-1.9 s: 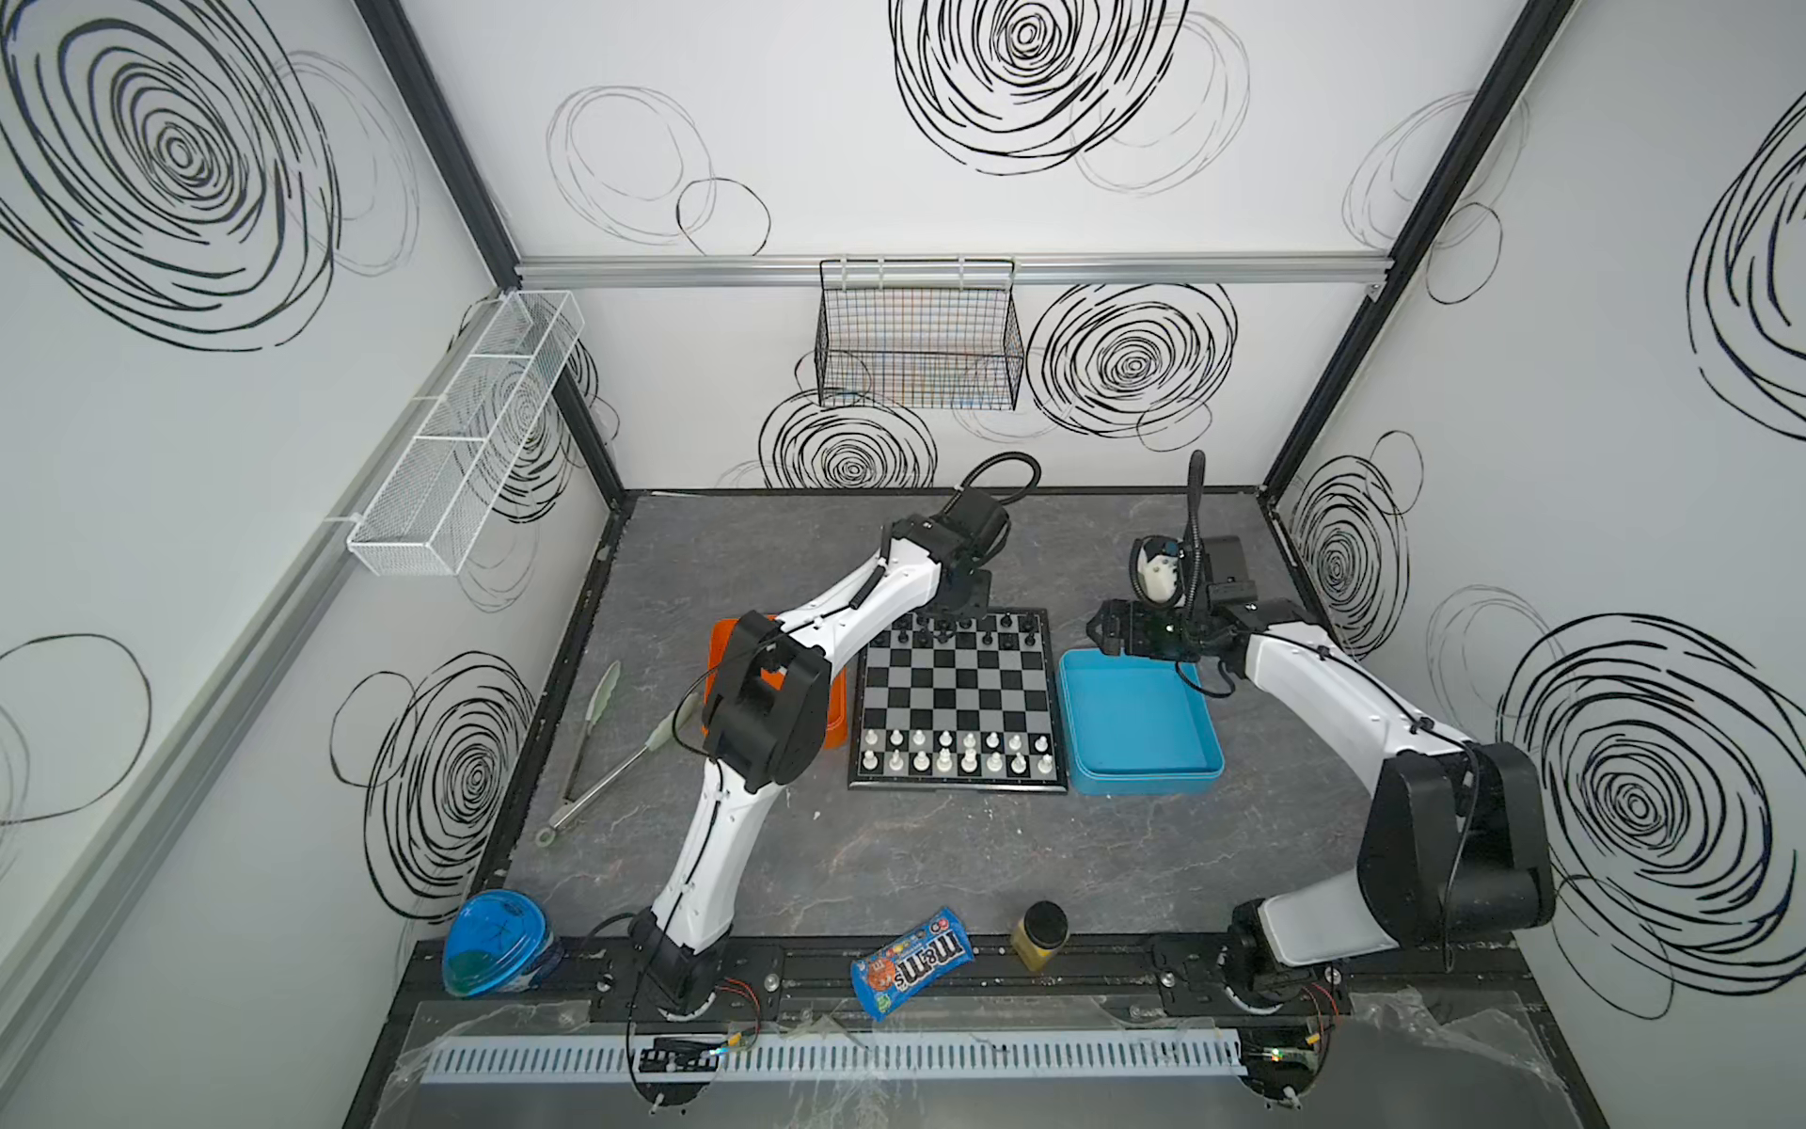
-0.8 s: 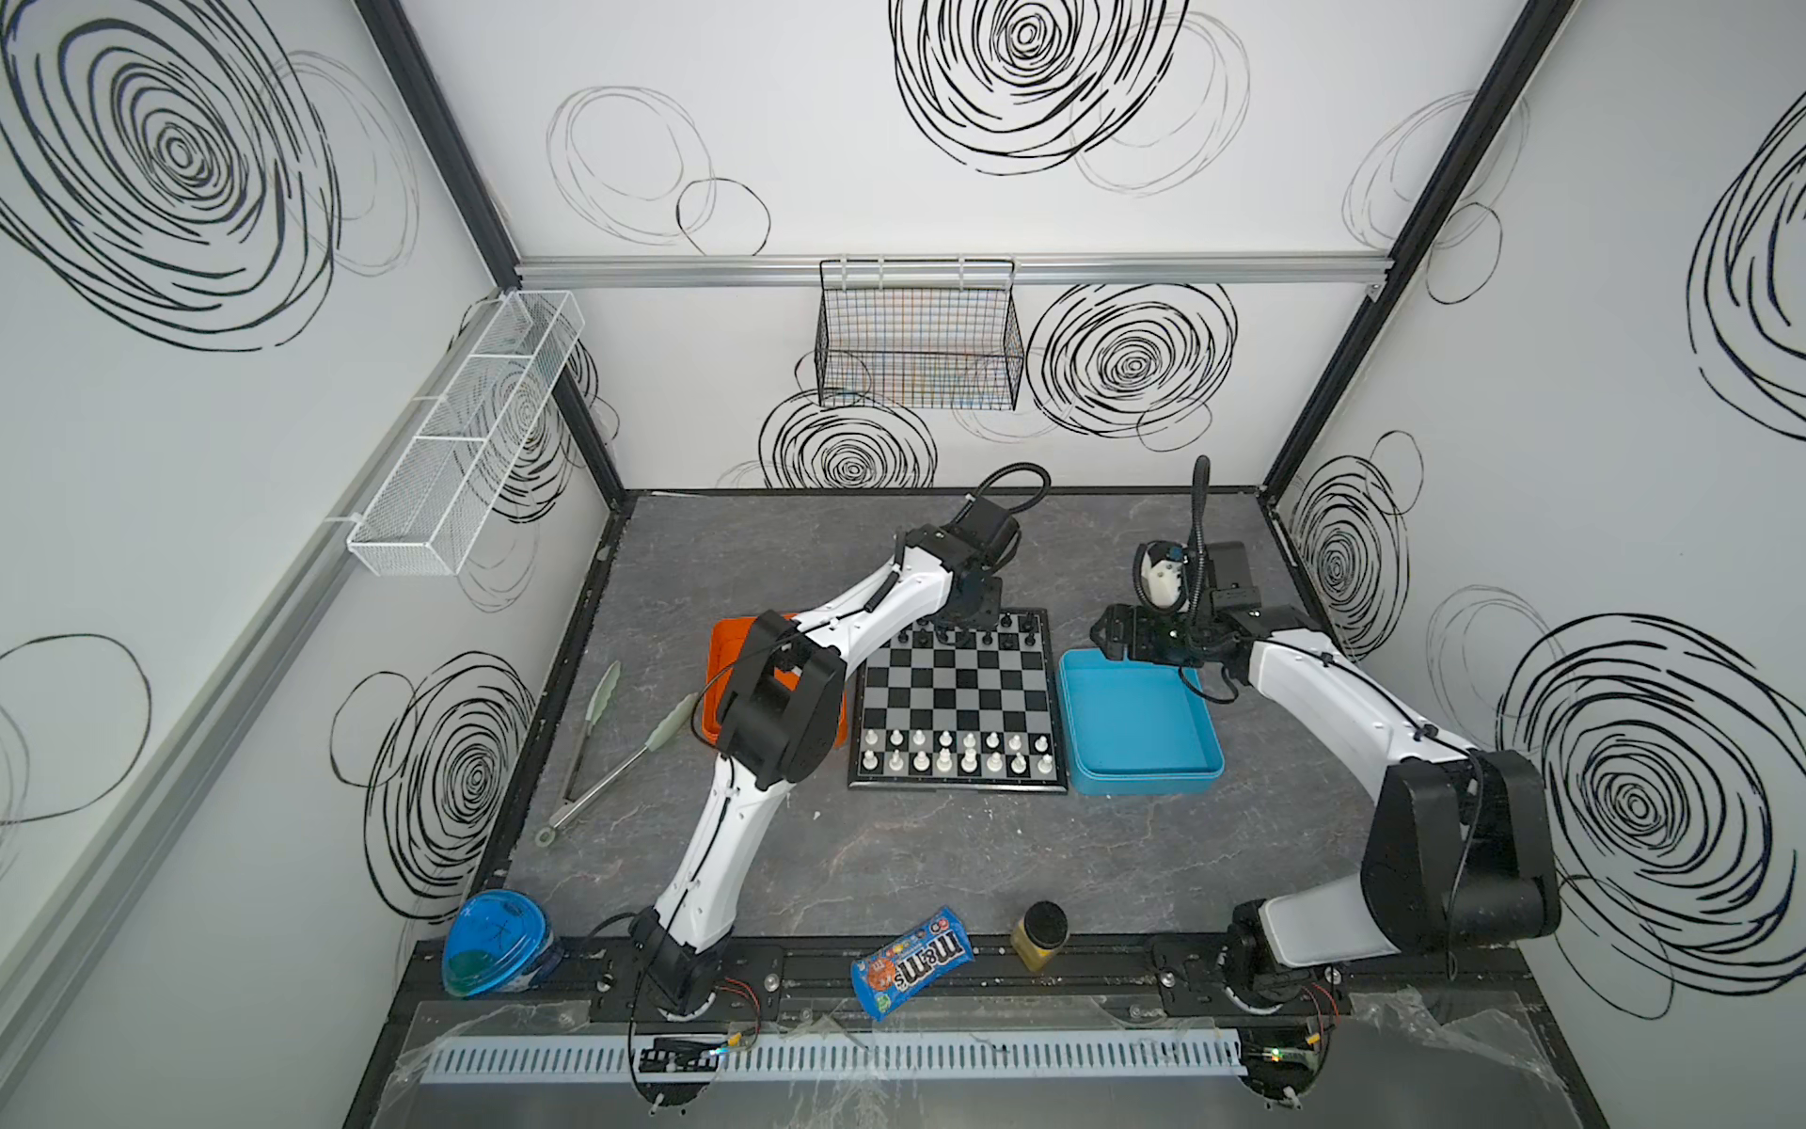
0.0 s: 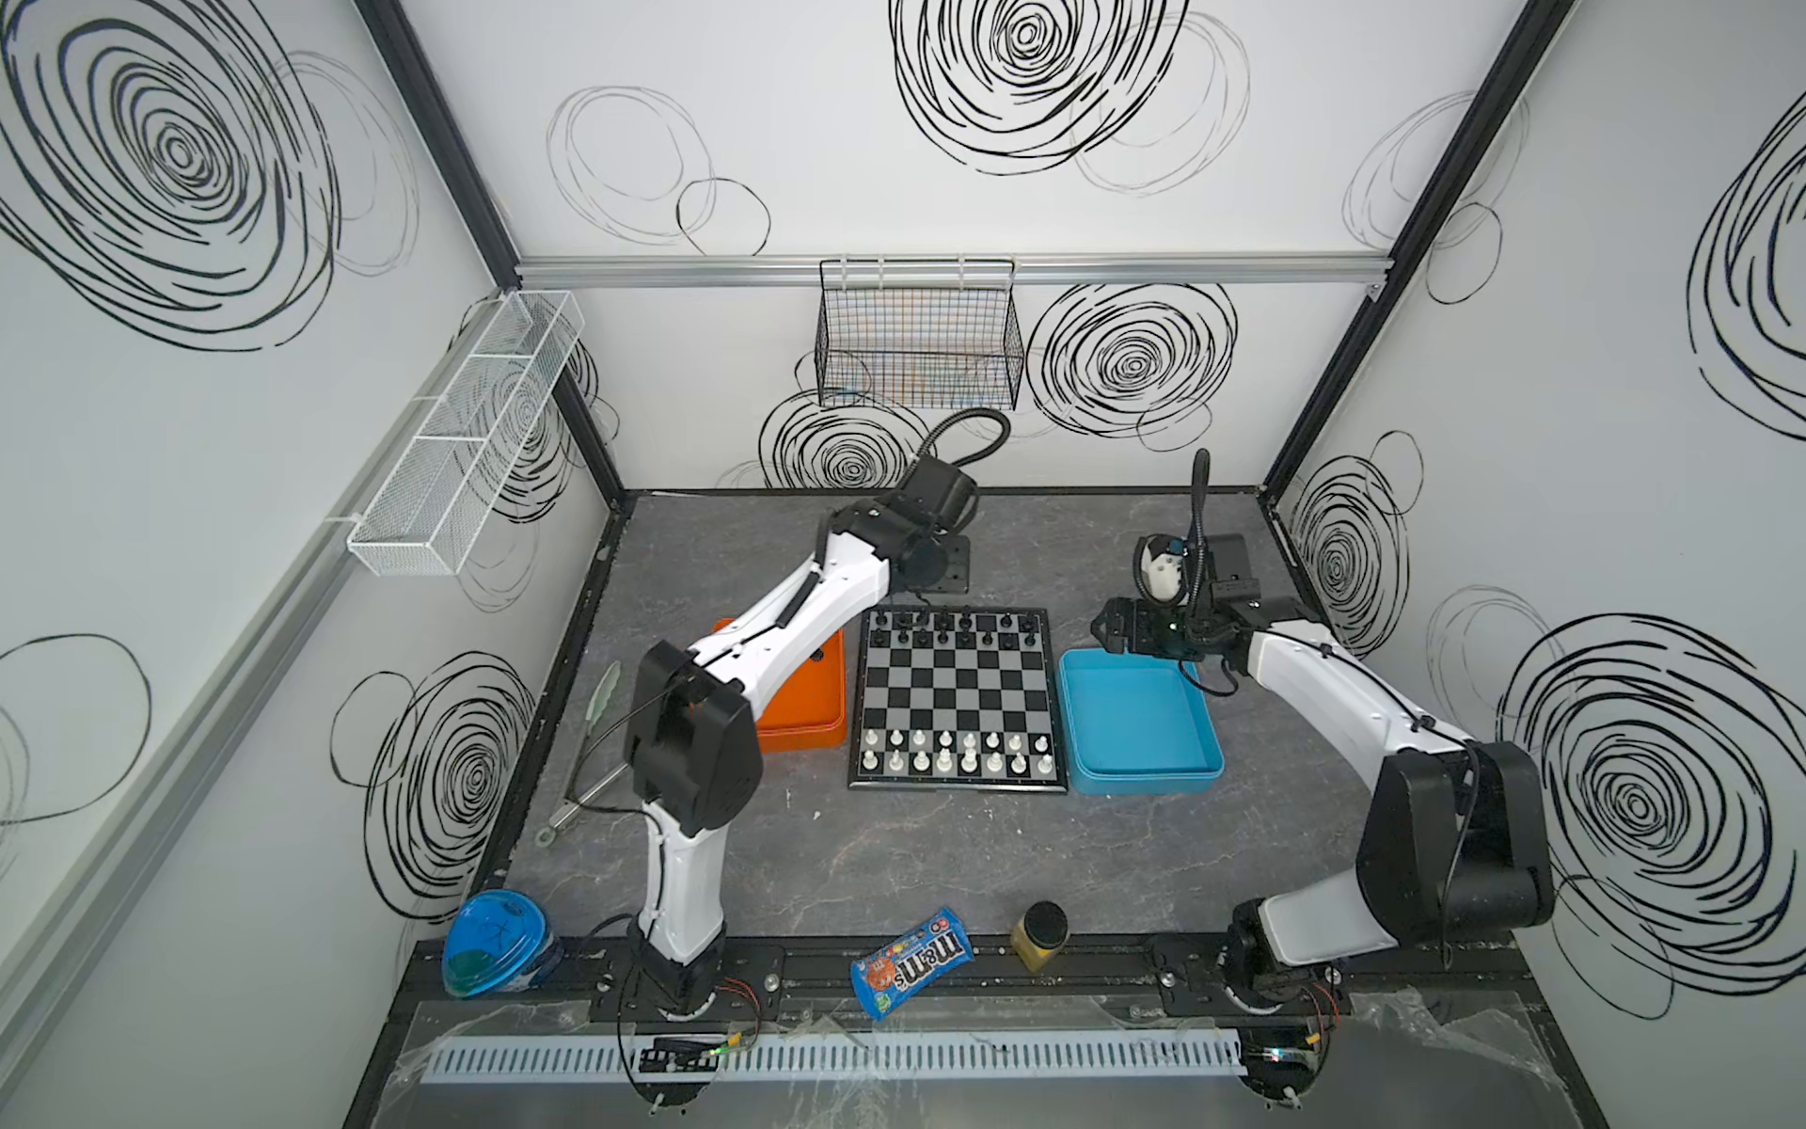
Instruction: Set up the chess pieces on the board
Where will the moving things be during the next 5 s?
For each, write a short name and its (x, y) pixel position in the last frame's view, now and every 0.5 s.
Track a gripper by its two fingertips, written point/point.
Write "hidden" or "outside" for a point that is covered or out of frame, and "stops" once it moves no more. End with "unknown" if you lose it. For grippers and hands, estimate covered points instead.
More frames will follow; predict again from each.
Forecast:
robot's left gripper: (919, 571)/(959, 571) (769, 624)/(830, 610) (785, 638)/(831, 629) (794, 650)/(825, 645) (808, 636)/(829, 632) (808, 645)/(828, 642) (809, 646)/(824, 644) (811, 647)/(821, 645) (811, 648)/(818, 647) (803, 633)/(811, 633) (904, 586)/(913, 587)

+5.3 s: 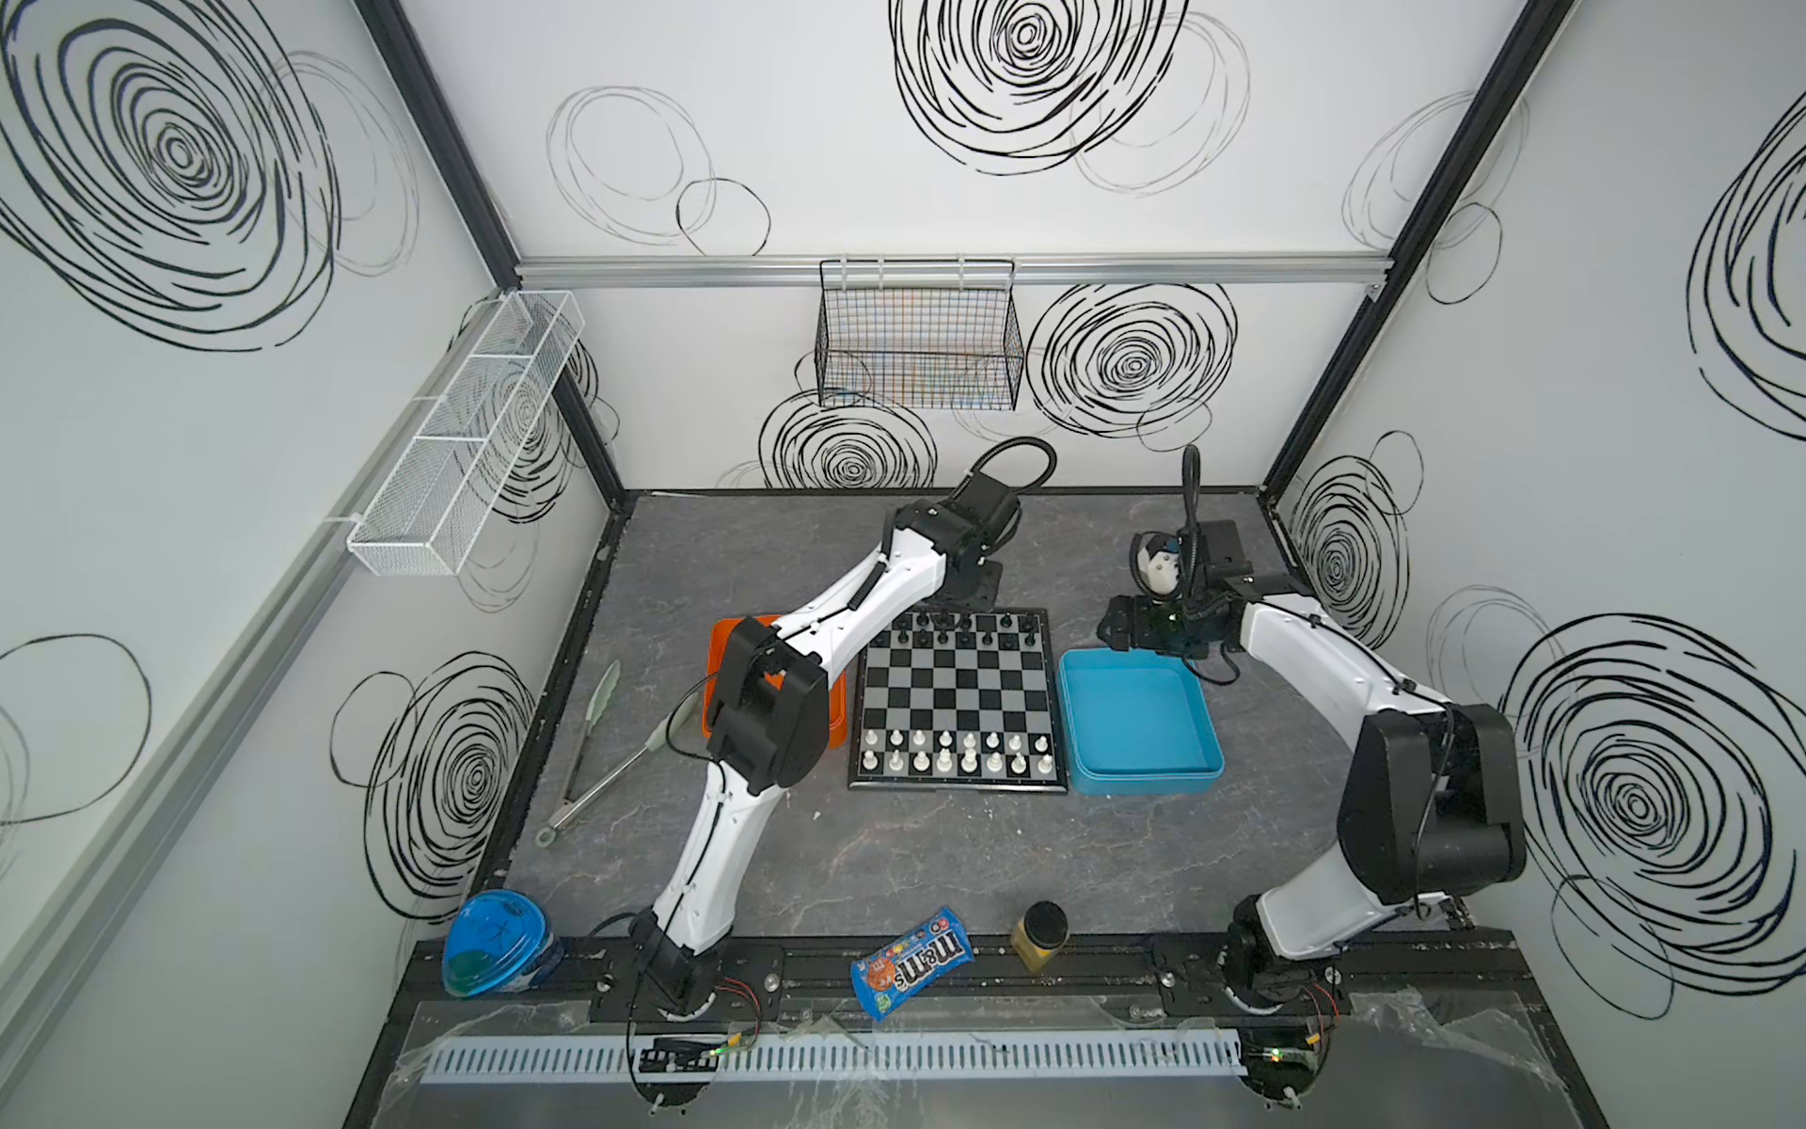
robot's left gripper: (959, 594)/(968, 596) (975, 597)/(984, 598) (988, 596)/(997, 598) (989, 601)/(997, 603) (985, 611)/(995, 614) (982, 610)/(998, 614) (981, 611)/(1001, 615) (983, 601)/(1004, 606) (983, 562)/(1010, 568) (919, 551)/(961, 556) (790, 574)/(859, 570)

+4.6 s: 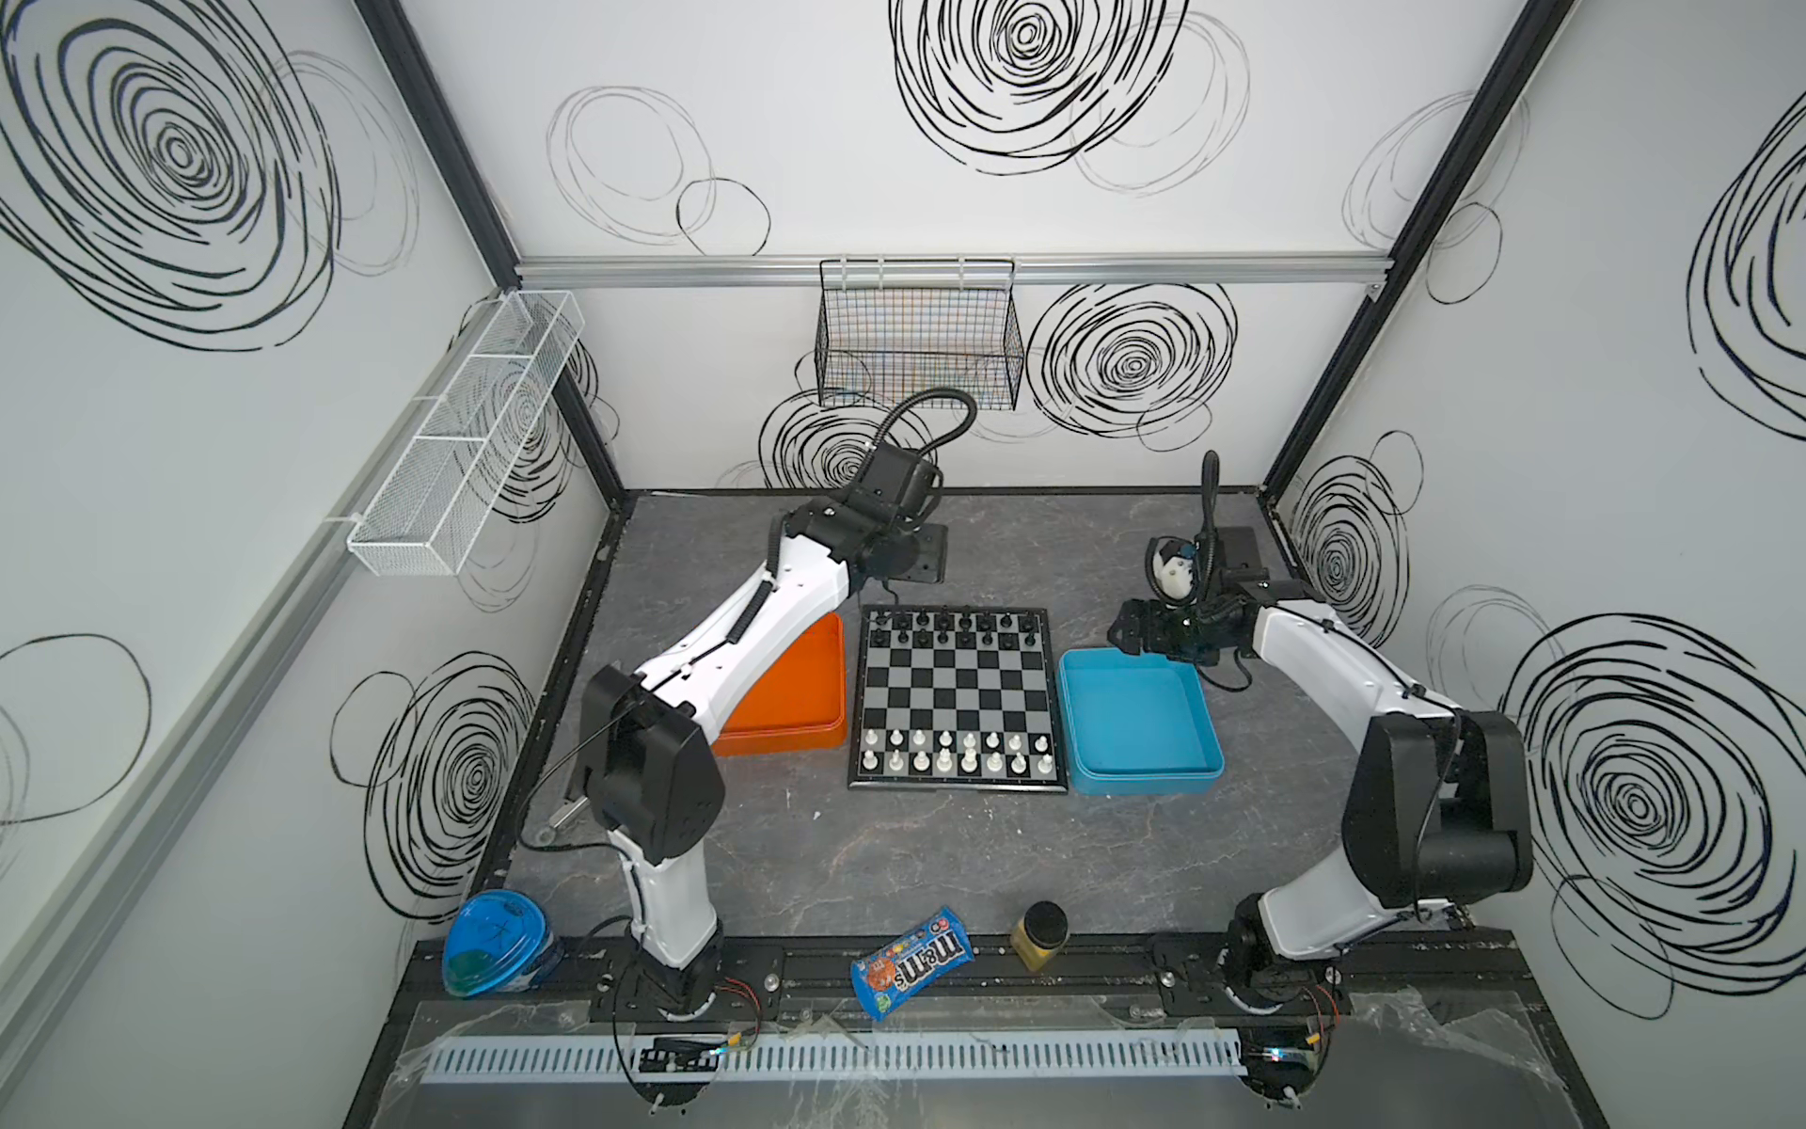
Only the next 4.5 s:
robot's left gripper: (893, 551)/(940, 555) (773, 580)/(840, 574) (716, 581)/(779, 568) (692, 590)/(758, 584) (696, 629)/(764, 632) (697, 628)/(768, 633) (699, 650)/(768, 650) stops
robot's right gripper: (1106, 632)/(1154, 642) (1120, 605)/(1174, 617) (1200, 530)/(1271, 551) (1194, 559)/(1272, 575) (1192, 609)/(1269, 623) (1190, 634)/(1264, 651) (1172, 642)/(1245, 651) stops

